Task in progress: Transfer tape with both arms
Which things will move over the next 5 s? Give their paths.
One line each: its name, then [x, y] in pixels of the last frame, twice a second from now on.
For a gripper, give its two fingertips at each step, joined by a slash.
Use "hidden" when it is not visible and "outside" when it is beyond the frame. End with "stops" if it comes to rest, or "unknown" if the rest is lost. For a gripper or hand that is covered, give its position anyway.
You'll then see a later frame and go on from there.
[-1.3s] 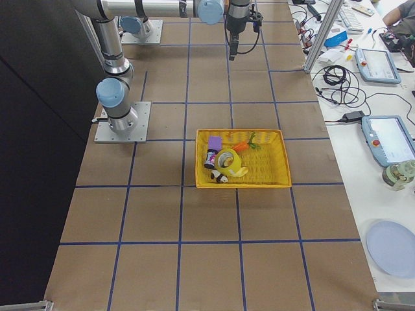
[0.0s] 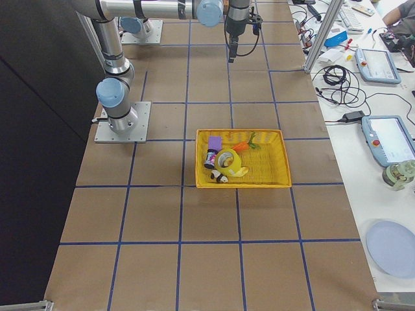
yellow tape roll: [228, 162] [228, 162] [228, 162] [228, 162] [228, 162] [228, 162] [228, 162] [228, 162] [229, 162] [230, 162] [229, 133]
black robot gripper: [231, 63]/[232, 59] [231, 63]/[232, 59] [231, 63]/[232, 59] [231, 65]/[232, 61] [232, 76]/[233, 72] [233, 87]/[234, 83] [230, 117]/[231, 112] [228, 148]/[229, 143] [228, 157]/[229, 153] [230, 154]/[230, 151] [229, 124]/[230, 122]

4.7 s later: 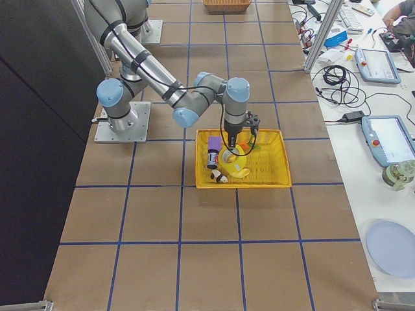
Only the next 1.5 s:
yellow tape roll: [232, 159] [227, 120] [222, 82] [219, 61]
black robot gripper: [231, 150]/[232, 147] [227, 112]/[228, 109] [223, 74]/[224, 72] [221, 53]/[222, 51]

